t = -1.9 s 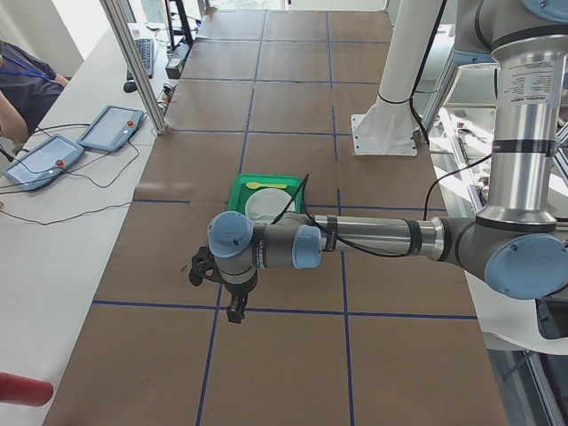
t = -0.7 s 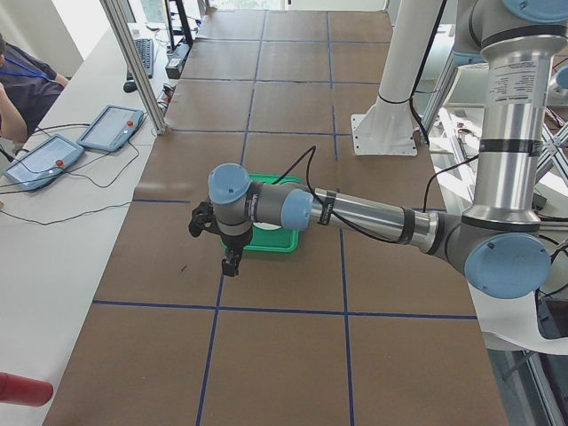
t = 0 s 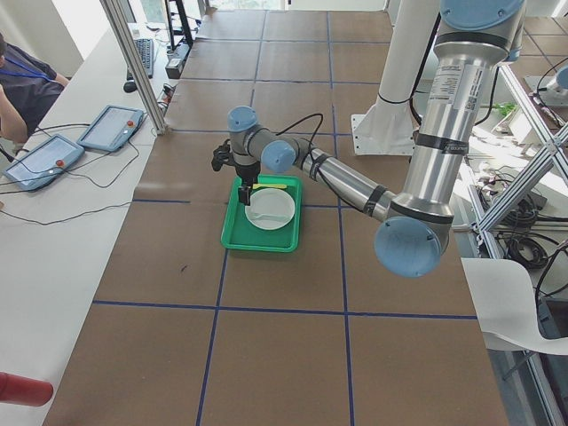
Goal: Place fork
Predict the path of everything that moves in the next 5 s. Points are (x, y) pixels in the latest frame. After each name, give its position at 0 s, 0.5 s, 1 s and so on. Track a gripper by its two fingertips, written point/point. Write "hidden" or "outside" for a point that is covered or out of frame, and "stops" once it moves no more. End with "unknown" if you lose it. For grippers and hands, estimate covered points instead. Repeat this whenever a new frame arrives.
robot's left gripper: (247, 205)/(255, 185) (255, 213)/(260, 194) (261, 219)/(265, 202) (265, 221)/(268, 206) (267, 223)/(270, 209) (268, 223)/(271, 210) (269, 222)/(271, 211) (269, 221)/(271, 212) (270, 220)/(271, 215) (272, 218)/(272, 215) (277, 213)/(277, 209)

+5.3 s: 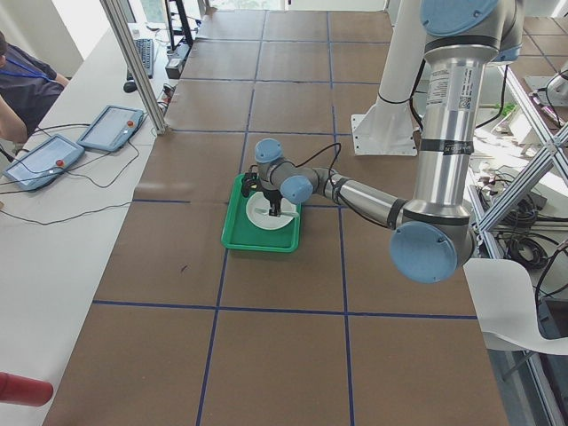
pale green plastic fork: (276, 213) (274, 220) (271, 228) (269, 235) (268, 238) hidden hidden hidden hidden hidden hidden
robot's left gripper: (278, 217)/(278, 214) (273, 233)/(274, 229) (272, 237)/(273, 233) (264, 238)/(266, 227) (237, 236)/(246, 214) (222, 259)/(237, 235) (239, 301)/(248, 270) (260, 312)/(266, 279) stops

